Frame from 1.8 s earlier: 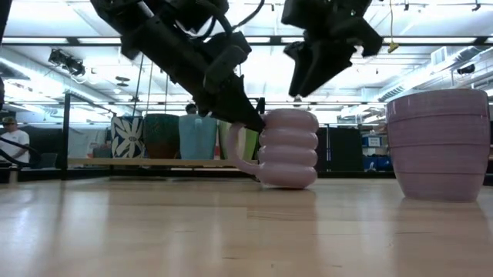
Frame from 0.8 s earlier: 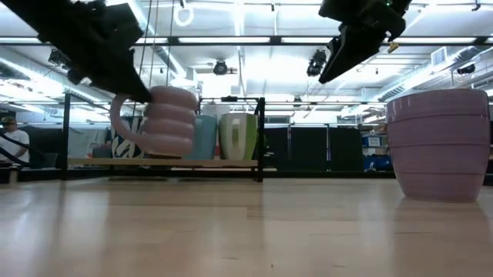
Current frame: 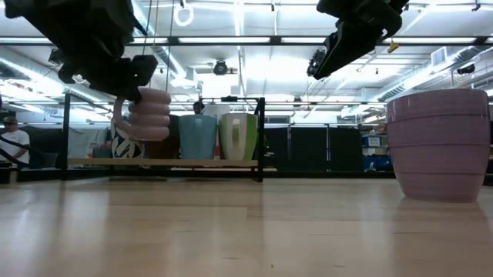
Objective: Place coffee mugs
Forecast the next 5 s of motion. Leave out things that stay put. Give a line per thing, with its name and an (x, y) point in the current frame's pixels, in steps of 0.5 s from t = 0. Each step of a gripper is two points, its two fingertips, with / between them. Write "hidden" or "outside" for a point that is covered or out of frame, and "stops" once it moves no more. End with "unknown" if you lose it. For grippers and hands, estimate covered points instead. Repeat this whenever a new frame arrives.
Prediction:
pink ribbed mug: (145, 115) (153, 124) (158, 134) stops
purple and white mug: (438, 145) (438, 145) (438, 145) (438, 145) (438, 145) (438, 145) (438, 145) (437, 144) (398, 144) (383, 144) (382, 144)
robot's left gripper: (136, 99)/(140, 99) (144, 109)/(149, 108) (149, 122)/(155, 122) (147, 124)/(159, 123) (160, 91)/(174, 94) (217, 68)/(221, 71) (253, 33)/(249, 29) (255, 51)/(252, 43) (286, 85)/(285, 78) (296, 95)/(295, 88) (299, 90)/(300, 84)
robot's right gripper: (321, 75)/(316, 77) (319, 72)/(314, 75) (318, 69)/(313, 72) (320, 66)/(314, 70) (333, 76)/(327, 80) (368, 70)/(357, 77) (429, 92)/(420, 97) (469, 121)/(459, 127) (407, 134)/(399, 139) (347, 126)/(341, 130) (337, 117)/(331, 121)

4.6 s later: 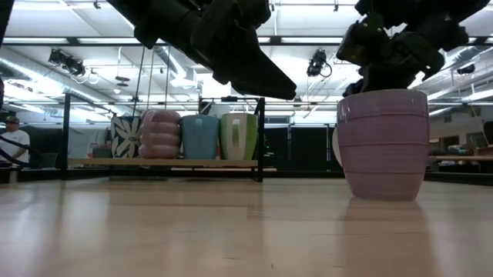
purple and white mug: (382, 144) (382, 144) (381, 144) (375, 143) (368, 142) (365, 142) (365, 142) (366, 140) (345, 141) (295, 147) (252, 143)
robot's left gripper: (295, 96)/(295, 89) (299, 90)/(300, 84) (305, 114)/(308, 108) (284, 139)/(285, 134) (284, 139)/(285, 133) (298, 135)/(294, 129) (317, 131)/(309, 123) (321, 133)/(316, 127) (310, 144)/(309, 142) (259, 140)/(261, 139) (226, 141)/(228, 141)
robot's right gripper: (342, 123)/(336, 128) (345, 121)/(339, 125) (377, 146)/(371, 150) (334, 149)/(324, 155) (307, 115)/(295, 122) (351, 109)/(340, 116) (371, 88)/(358, 97) (364, 87)/(352, 95) (363, 89)/(351, 97) (361, 93)/(349, 98) (353, 93)/(342, 97)

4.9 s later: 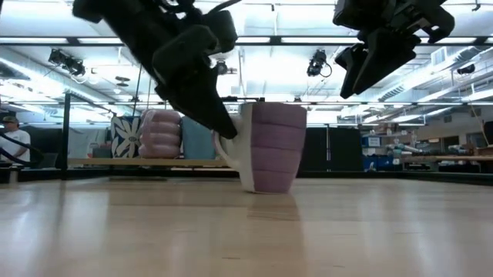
purple and white mug: (266, 146) (199, 131) (138, 132) (108, 126) (102, 116) (112, 118) (114, 125) (116, 132) stops
robot's left gripper: (231, 139)/(232, 138) (172, 126)/(174, 124) (106, 119)/(109, 118) (75, 123)/(80, 123) (82, 107)/(88, 108) (96, 110)/(102, 111) (99, 118)/(104, 119) (103, 130)/(108, 130) (103, 129)/(113, 130) (108, 107)/(120, 109) (161, 63)/(166, 58)
robot's right gripper: (354, 93)/(343, 97) (349, 90)/(338, 94) (345, 87)/(334, 92) (345, 88)/(335, 92) (345, 88)/(335, 92) (347, 85)/(335, 90) (346, 83)/(334, 88) (347, 82)/(335, 88) (348, 81)/(336, 87) (349, 62)/(340, 69) (361, 60)/(354, 67)

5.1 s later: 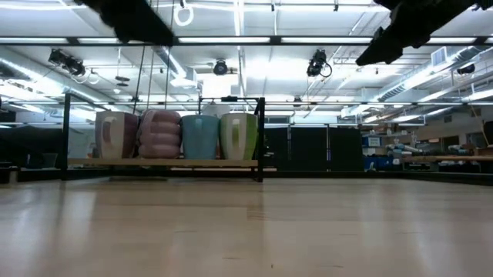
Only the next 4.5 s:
robot's left gripper: (172, 48)/(173, 41) (179, 10)/(172, 4) (151, 19)/(145, 12) (110, 9)/(104, 4) (89, 13)/(83, 9) (92, 18)/(87, 13) stops
robot's right gripper: (363, 57)/(357, 64) (371, 42)/(368, 51) (380, 36)/(378, 47) (387, 39)/(384, 51) (383, 34)/(381, 49) stops

